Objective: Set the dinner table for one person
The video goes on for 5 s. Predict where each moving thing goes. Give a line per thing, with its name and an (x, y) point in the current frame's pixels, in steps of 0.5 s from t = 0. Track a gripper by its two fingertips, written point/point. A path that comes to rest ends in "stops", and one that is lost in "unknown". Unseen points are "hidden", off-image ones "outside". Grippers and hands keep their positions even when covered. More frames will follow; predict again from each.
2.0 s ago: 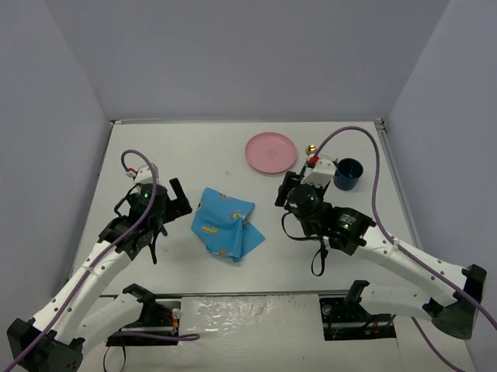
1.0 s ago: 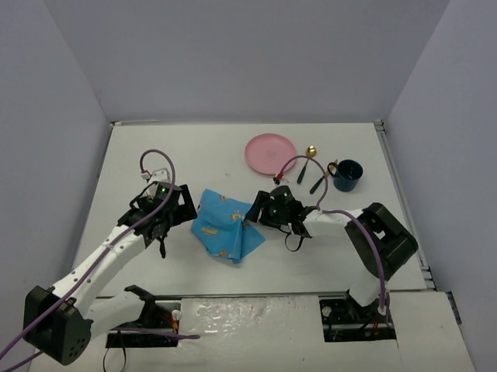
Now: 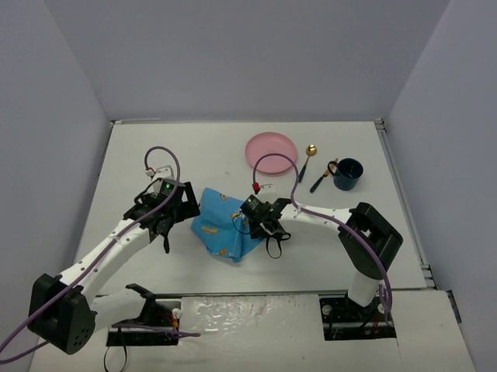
blue patterned cloth placemat: (226, 225) (226, 225) (221, 224) (219, 202) (220, 210) (228, 215) (236, 215) (235, 219) (232, 215) (238, 231) (239, 234)
robot's left gripper: (168, 215)/(194, 207) (174, 219)/(199, 213) (177, 220)/(202, 214) (178, 221)/(203, 215) (179, 219)/(204, 213) (179, 217)/(204, 211) (211, 205)/(212, 204) (201, 209)/(201, 209) (176, 198)/(176, 198) (173, 206)/(191, 203) (180, 204)/(203, 199)
robot's right gripper: (257, 234)/(272, 232) (251, 234)/(265, 232) (251, 240)/(251, 240) (222, 179)/(222, 179) (225, 161)/(225, 161) (268, 189)/(268, 189) (278, 196)/(278, 196) (287, 198)/(287, 198) (305, 194)/(305, 194) (295, 213)/(310, 212) (281, 193)/(282, 193)

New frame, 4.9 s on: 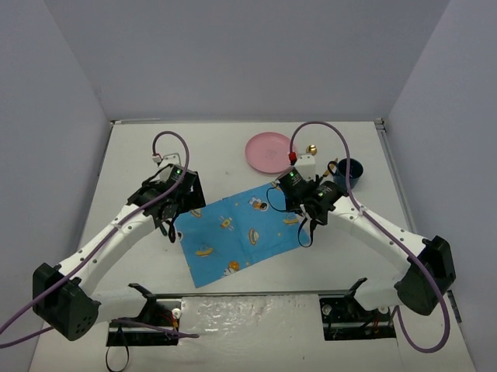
blue patterned cloth placemat: (239, 234) (239, 234) (239, 234) (239, 234) (238, 231) (235, 227) (234, 221) stops
robot's left gripper: (171, 206)/(199, 200) (205, 212)/(205, 212) (222, 220)/(222, 220) (213, 218)/(213, 218) (211, 223)/(211, 223) (214, 221)/(214, 221) (193, 208)/(193, 208) (154, 209)/(174, 200) (150, 209)/(174, 198) stops
robot's right gripper: (290, 202)/(301, 201) (250, 215)/(250, 215) (249, 224)/(249, 224) (268, 216)/(268, 216) (273, 210)/(273, 210) (267, 197)/(267, 197) (260, 187)/(260, 187) (255, 184)/(265, 183) (297, 154)/(307, 158) (284, 164)/(292, 170) (278, 164)/(284, 168)

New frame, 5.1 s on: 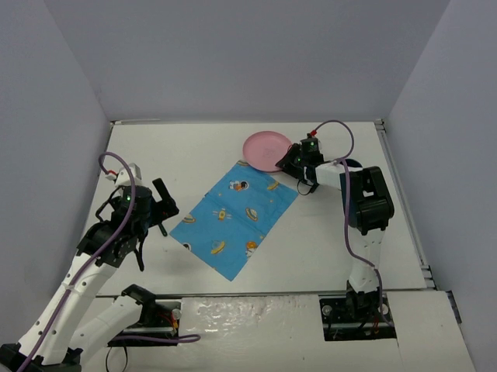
pink plate: (268, 151) (254, 155) (237, 160) (234, 203) (231, 214) (230, 222) stops
robot's right gripper: (278, 164)/(281, 167) (276, 162)/(276, 162) (262, 168)/(262, 168) (260, 204)/(260, 204) (258, 213)/(258, 213) (255, 220)/(255, 220) (254, 194)/(275, 195) (312, 171)/(328, 179) (343, 184)/(354, 194) (351, 173)/(359, 183) (346, 181)/(346, 182)

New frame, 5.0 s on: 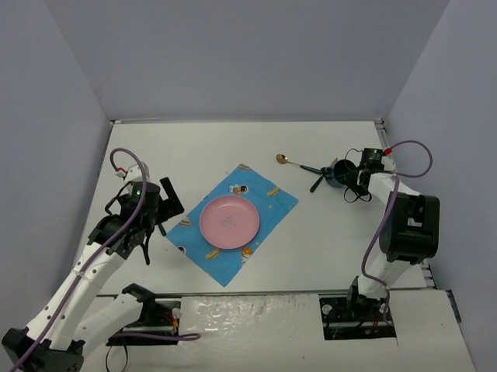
dark blue mug: (340, 174) (332, 159) (262, 139) (232, 153) (242, 160) (244, 159) (244, 159) (245, 160) (245, 160) (247, 158) (246, 150)
robot's left gripper: (154, 211)/(179, 201) (165, 210)/(189, 201) (157, 209)/(181, 200) (152, 211)/(177, 202) (152, 212)/(177, 203) (141, 219)/(164, 207) (149, 226)/(169, 216) (160, 232)/(175, 223) (164, 234)/(169, 230) (166, 232)/(168, 231) (164, 223)/(165, 221)
robot's right gripper: (346, 181)/(346, 182) (335, 162)/(335, 163) (266, 145)/(266, 145) (240, 155)/(240, 155) (252, 162)/(252, 163) (253, 161)/(254, 161) (254, 160)/(254, 160) (254, 161)/(255, 161) (254, 161)/(255, 161) (256, 160)/(257, 160) (256, 150)/(256, 150)

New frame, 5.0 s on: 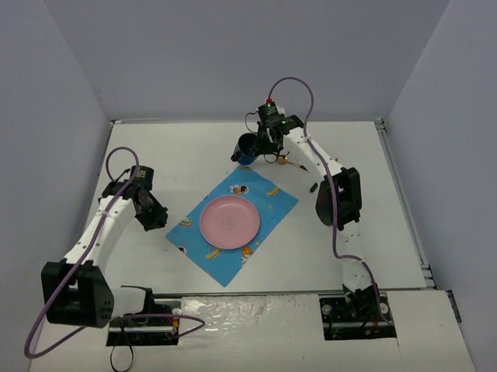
dark blue mug: (246, 150) (244, 157) (243, 164) (246, 170) (249, 174) stops
robot's left gripper: (163, 224)/(164, 223) (166, 223)/(168, 222) (170, 223)/(171, 221) (182, 227)/(184, 226) (199, 249)/(200, 247) (218, 256)/(219, 254) (209, 266)/(210, 265) (210, 270)/(212, 268) (217, 265)/(219, 264) (214, 266)/(215, 265) (218, 269)/(219, 267)
robot's right gripper: (256, 149)/(256, 149) (256, 164)/(257, 164) (249, 164)/(255, 165) (246, 167)/(266, 169) (262, 170)/(283, 173) (264, 167)/(285, 170) (267, 170)/(288, 174) stops

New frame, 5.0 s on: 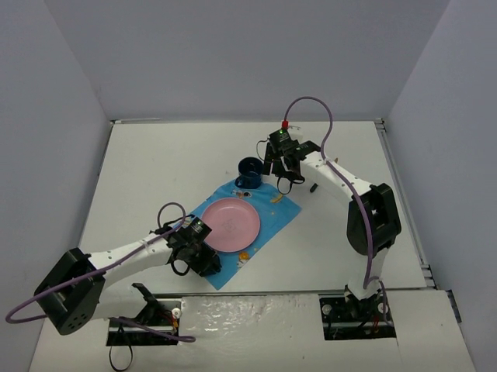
robot's left gripper: (217, 270)/(220, 267) (203, 273)/(219, 254) (168, 195)/(188, 177) (159, 217)/(180, 205) (163, 213)/(185, 202) (160, 212)/(182, 201) (162, 213)/(184, 202) (163, 212)/(184, 201) (161, 215)/(182, 203) (159, 216)/(180, 204) (157, 218)/(177, 206)
robot's right gripper: (268, 171)/(286, 174) (268, 172)/(286, 175) (309, 201)/(321, 207) (304, 183)/(314, 189) (309, 185)/(314, 188) (313, 187)/(315, 188) (299, 180)/(301, 181) (287, 197)/(289, 197) (278, 211)/(279, 210) (275, 222)/(277, 221) (276, 223)/(277, 222)

